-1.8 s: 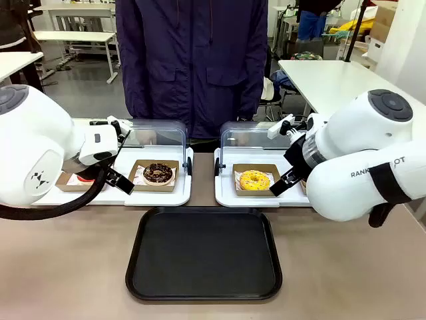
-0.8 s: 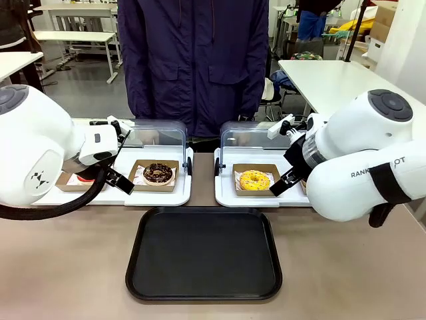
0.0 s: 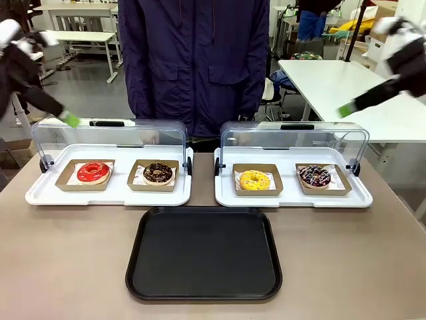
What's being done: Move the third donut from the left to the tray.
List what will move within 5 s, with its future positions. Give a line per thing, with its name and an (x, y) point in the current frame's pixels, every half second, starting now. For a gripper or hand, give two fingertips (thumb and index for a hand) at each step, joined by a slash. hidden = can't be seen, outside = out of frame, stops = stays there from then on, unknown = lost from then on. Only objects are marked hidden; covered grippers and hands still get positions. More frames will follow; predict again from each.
robot's left gripper: (76, 127)/(67, 120) (5, 136)/(13, 127) outside/(5, 129) outside/(3, 125) outside/(4, 120) stops
robot's right gripper: (360, 106)/(342, 112) (414, 108)/(409, 112) outside outside stops

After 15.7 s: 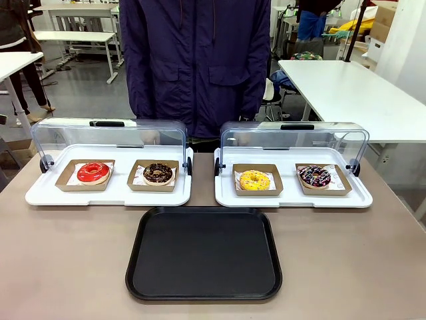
hand on the left: (159, 143)/(154, 149) (159, 143)/(154, 149) (159, 143)/(154, 149) (158, 143)/(152, 149) (153, 143)/(147, 150) (140, 143)/(135, 150) (132, 144)/(127, 150) (143, 144)/(138, 150) (153, 143)/(148, 150) stops
hand on the right: (239, 141)/(242, 147) (241, 138)/(244, 145) (262, 83)/(260, 101) (252, 101)/(254, 123) (250, 109)/(255, 127) (248, 112)/(254, 128) stops
robot's right gripper: outside outside outside outside outside outside outside outside (364, 99)/(364, 112) (309, 137)/(315, 159) (303, 152)/(309, 175)

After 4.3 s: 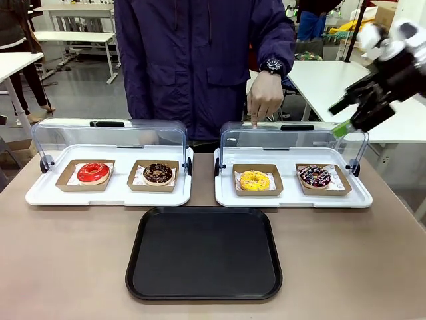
robot's right gripper: (327, 118)/(331, 137) (302, 155)/(307, 178) (304, 150)/(310, 172) (286, 171)/(293, 194) (280, 178)/(286, 201) (275, 174)/(280, 198) (273, 174)/(278, 199) (274, 175)/(278, 199) (274, 181)/(276, 197) (275, 187)/(276, 196) (276, 191)/(276, 194)

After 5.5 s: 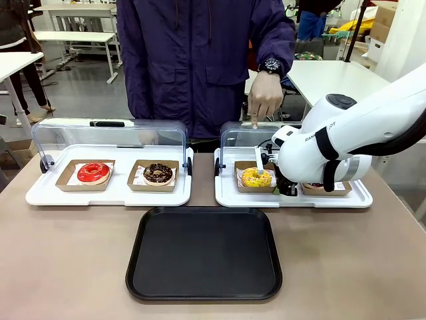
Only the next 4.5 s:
yellow donut in cardboard box: (257, 177) (257, 166) (257, 155) (260, 158) (247, 171) (232, 187) (222, 203) (212, 220) (202, 236) (204, 237)
hand on the right: (250, 113)/(254, 128) (245, 126)/(249, 137) (240, 138)/(243, 144) (238, 140)/(241, 147) stops
robot's right gripper: (276, 193)/(276, 193) (275, 189)/(275, 190) (278, 170)/(278, 171) (282, 176)/(282, 177) (273, 190)/(273, 190) (249, 216)/(249, 217) (232, 240)/(232, 241) (225, 256)/(225, 257) (226, 260)/(226, 261) (229, 242)/(228, 274)

